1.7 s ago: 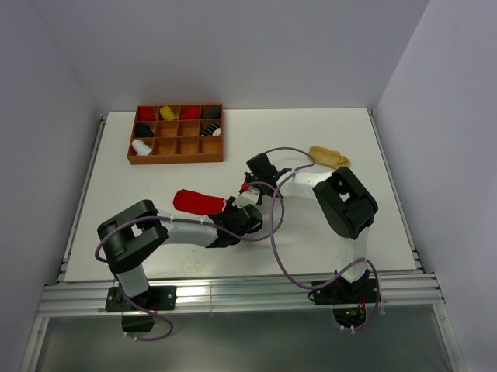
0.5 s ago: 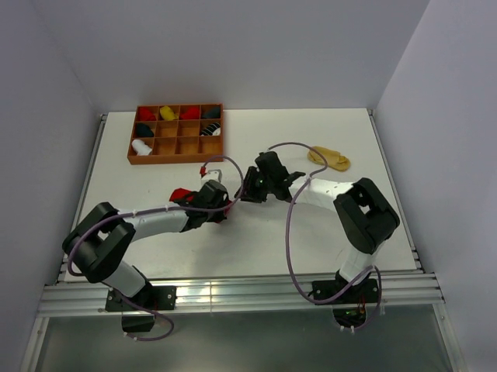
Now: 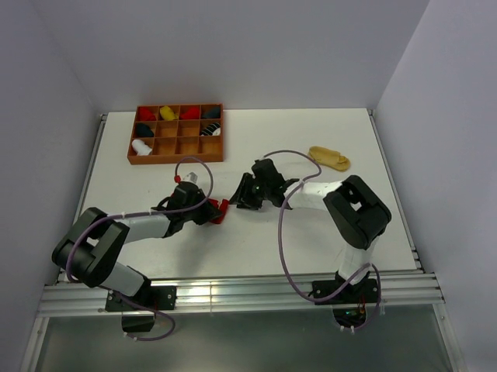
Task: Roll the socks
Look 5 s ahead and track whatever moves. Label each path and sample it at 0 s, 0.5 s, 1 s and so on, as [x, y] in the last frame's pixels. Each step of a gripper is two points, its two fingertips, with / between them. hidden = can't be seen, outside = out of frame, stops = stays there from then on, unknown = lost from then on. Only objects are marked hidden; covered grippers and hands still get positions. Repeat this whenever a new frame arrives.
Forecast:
red sock: [200, 207] [199, 207] [199, 207] [199, 207] [203, 206] [209, 202] [213, 197] [211, 198] stops
robot's left gripper: [221, 213]/[221, 213] [220, 214]/[220, 214] [220, 214]/[220, 214] [220, 214]/[220, 214] [216, 215]/[223, 210] [212, 211]/[217, 208] [214, 205]/[224, 203] [227, 212]/[239, 216] [227, 213]/[235, 216] [229, 214]/[229, 214] [221, 212]/[221, 212]
robot's right gripper: [229, 202]/[237, 206] [222, 205]/[229, 209] [218, 205]/[225, 208] [219, 207]/[223, 208] [224, 207]/[224, 207] [233, 206]/[233, 206] [236, 206]/[236, 206] [235, 207]/[235, 207] [235, 207]/[235, 207] [234, 206]/[236, 207] [229, 195]/[237, 198]

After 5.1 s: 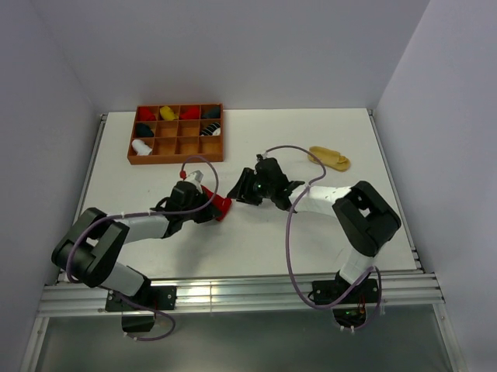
robot's left gripper: [221, 213]/[221, 213] [221, 215]/[221, 214] [222, 214]/[222, 214] [223, 214]/[223, 214] [213, 213]/[222, 211] [227, 213]/[238, 215] [225, 213]/[234, 216] [229, 212]/[230, 212] [227, 215]/[227, 215] [221, 214]/[222, 214] [223, 215]/[223, 215]
robot's right gripper: [228, 195]/[237, 198] [227, 203]/[235, 206] [222, 202]/[229, 206] [227, 205]/[227, 205] [229, 204]/[229, 204] [231, 206]/[231, 206] [231, 206]/[231, 206] [233, 204]/[233, 204] [231, 197]/[242, 201] [229, 196]/[239, 201] [224, 205]/[234, 210]

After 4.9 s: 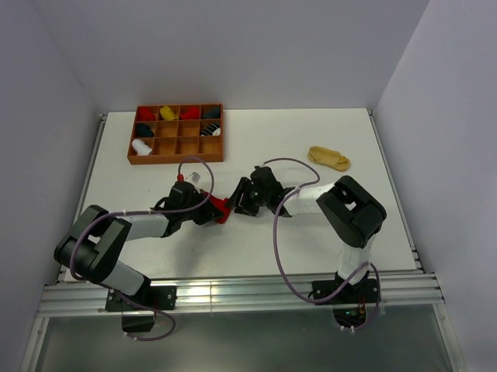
robot's left gripper: [222, 215]/[223, 214] [225, 215]/[225, 215] [221, 216]/[226, 214] [221, 208]/[236, 210] [224, 215]/[236, 218] [230, 216]/[230, 216] [224, 213]/[224, 213] [219, 214]/[219, 214] [221, 214]/[221, 214] [223, 214]/[223, 214] [215, 208]/[224, 205]
robot's right gripper: [225, 205]/[235, 210] [223, 203]/[232, 208] [229, 207]/[229, 207] [232, 207]/[232, 207] [232, 208]/[232, 208] [232, 207]/[232, 207] [229, 201]/[239, 206] [225, 196]/[236, 201] [221, 203]/[232, 208] [221, 205]/[225, 207] [228, 203]/[228, 203]

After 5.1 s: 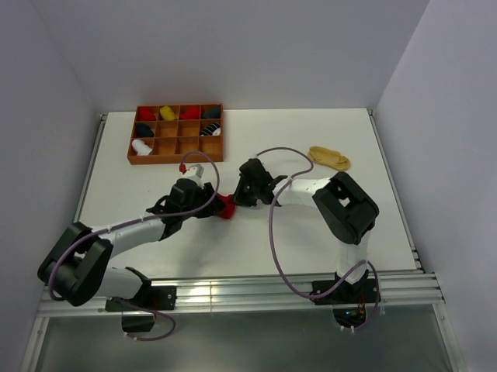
robot's left gripper: [215, 206]/[225, 205] [229, 209]/[243, 213] [232, 213]/[237, 215] [235, 214]/[235, 214] [222, 213]/[222, 213] [223, 212]/[223, 212] [228, 211]/[228, 210] [232, 209]/[232, 209] [223, 211]/[232, 209] [228, 208]/[240, 212] [229, 211]/[239, 214]
robot's right gripper: [232, 202]/[233, 202] [235, 205]/[236, 205] [236, 205]/[237, 206] [234, 202]/[242, 206] [232, 192]/[245, 199] [224, 201]/[237, 207] [225, 200]/[235, 207] [230, 199]/[236, 203] [236, 202]/[236, 202] stops

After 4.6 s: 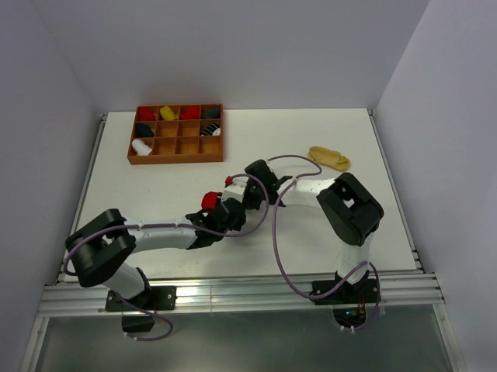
robot's left gripper: [229, 210]/[241, 214] [229, 210]/[240, 214] [235, 211]/[235, 211] [230, 206]/[230, 206] [234, 206]/[234, 206] [237, 206]/[238, 206] [225, 210]/[235, 208] [231, 207]/[245, 211] [231, 208]/[244, 213] [236, 209]/[241, 211] [239, 209]/[240, 209]
robot's right gripper: [236, 204]/[236, 205] [236, 204]/[237, 205] [235, 202]/[239, 205] [237, 194]/[248, 203] [236, 192]/[245, 200] [240, 196]/[242, 199] [241, 198]/[241, 198] [240, 201]/[241, 202] [239, 204]/[240, 204] [239, 204]/[240, 205] [236, 201]/[244, 206]

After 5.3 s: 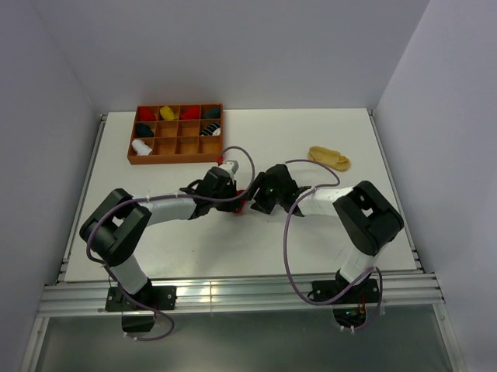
robot's left gripper: [239, 205]/[240, 205] [235, 206]/[236, 205] [237, 207]/[237, 207] [230, 210]/[237, 207] [226, 205]/[241, 207] [230, 209]/[243, 213] [238, 212]/[239, 212] [229, 210]/[229, 210] [227, 209]/[228, 209] [234, 208]/[235, 208] [235, 206]/[236, 206]
robot's right gripper: [241, 197]/[251, 206] [239, 194]/[248, 202] [237, 195]/[242, 200] [240, 198]/[241, 198] [240, 200]/[241, 201] [239, 202]/[241, 203] [240, 202]/[241, 203] [235, 196]/[246, 204] [231, 191]/[242, 199] [231, 197]/[241, 205] [235, 194]/[243, 201]

